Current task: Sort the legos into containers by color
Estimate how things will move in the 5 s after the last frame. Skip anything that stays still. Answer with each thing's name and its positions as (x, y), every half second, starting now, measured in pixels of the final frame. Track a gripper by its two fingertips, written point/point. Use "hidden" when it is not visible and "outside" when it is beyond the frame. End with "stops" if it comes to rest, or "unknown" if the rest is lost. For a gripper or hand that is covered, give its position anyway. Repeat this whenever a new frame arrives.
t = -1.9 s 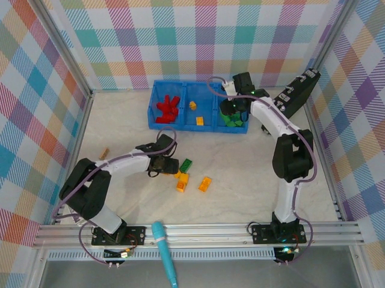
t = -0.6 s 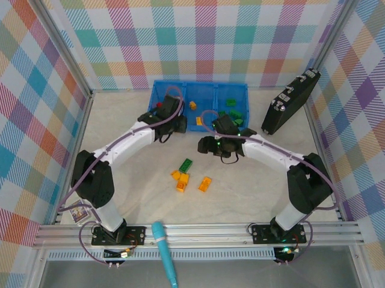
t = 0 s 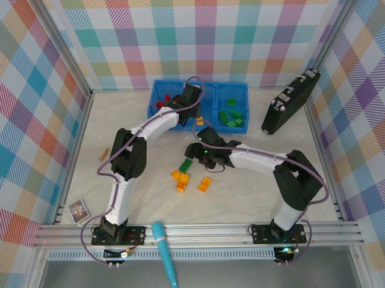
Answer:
yellow lego brick: hidden (196, 112) (201, 111) (206, 110) stops
green lego brick: (186, 166) (186, 166) (185, 166) (186, 167) (197, 165) hidden hidden (224, 109) stops
robot's left gripper: (188, 106)/(194, 107) (188, 101)/(201, 103) (184, 97)/(198, 100) (153, 105)/(171, 106) (134, 149)/(152, 147) (147, 173)/(162, 167) (161, 177)/(175, 169) (169, 175)/(182, 167) (171, 178)/(181, 173) (174, 172)/(180, 170) (178, 135)/(184, 135)
robot's right gripper: (188, 155)/(201, 161) (179, 159)/(192, 166) (180, 162)/(190, 167) (183, 164)/(189, 166) (198, 159)/(204, 159) (236, 114)/(242, 114) (229, 105)/(235, 105) (226, 103)/(237, 101) (231, 107)/(244, 107) (215, 159)/(229, 159) (206, 168)/(222, 170)

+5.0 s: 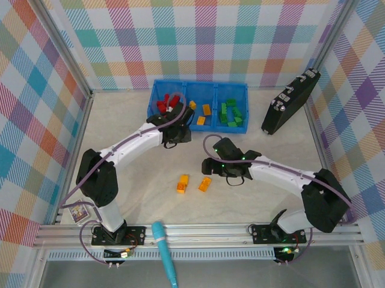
yellow lego brick: (205, 184) (205, 184) (205, 184) (206, 185) (206, 185) hidden hidden hidden hidden hidden (199, 110)
robot's left gripper: (178, 136)/(184, 135) (190, 120)/(196, 120) (191, 105)/(200, 105) (181, 89)/(193, 90) (109, 86)/(126, 84) (113, 139)/(129, 139) (130, 171)/(143, 170) (138, 180)/(151, 179) (152, 183)/(166, 183) (164, 185)/(178, 187) (170, 190)/(183, 193)
robot's right gripper: (206, 169)/(222, 170) (204, 174)/(221, 176) (202, 180)/(219, 184) (199, 181)/(213, 184) (206, 185)/(212, 186) (209, 167)/(215, 167) (203, 125)/(209, 123) (195, 109)/(200, 108) (194, 106)/(199, 105) (192, 109)/(201, 105) (189, 101)/(205, 95)

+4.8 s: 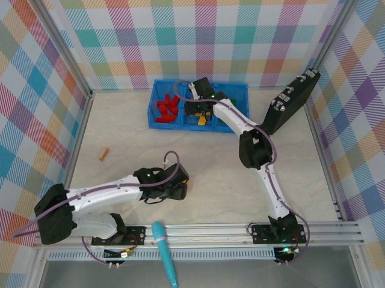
robot's left gripper: (168, 187)/(182, 190) (171, 189)/(184, 192) (178, 189)/(184, 190) (184, 180)/(191, 182) (195, 134)/(201, 135) (196, 107)/(202, 108) (197, 102)/(204, 103) (183, 101)/(196, 104) (168, 158)/(183, 163) (174, 167)/(189, 172) (179, 175)/(191, 179)
robot's right gripper: (190, 108)/(202, 104) (191, 93)/(209, 87) (206, 99)/(225, 92) (228, 135)/(249, 127) (236, 150)/(258, 143) (234, 155)/(255, 147) (229, 154)/(250, 146) (227, 152)/(247, 143) (223, 140)/(244, 131) (224, 141)/(244, 132) (225, 144)/(246, 136)

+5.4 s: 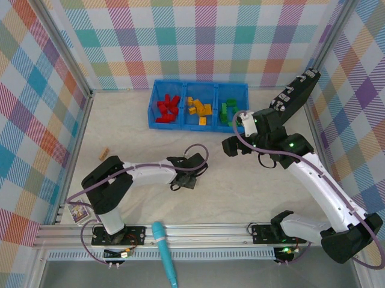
robot's left gripper: (183, 178)/(188, 180) (191, 121)/(198, 123) (196, 100)/(201, 101) (195, 103)/(201, 104) (193, 96)/(205, 98) (162, 75)/(179, 78) (120, 124)/(143, 125) (111, 152)/(132, 148) (117, 143)/(137, 140) stops
robot's right gripper: (226, 143)/(247, 136) (228, 146)/(249, 138) (228, 147)/(249, 139) (225, 147)/(245, 139) (223, 146)/(243, 138) (224, 138)/(244, 129) (225, 137)/(245, 127) (228, 140)/(249, 130) (230, 144)/(250, 136) (245, 141)/(264, 138) (250, 143)/(269, 142)

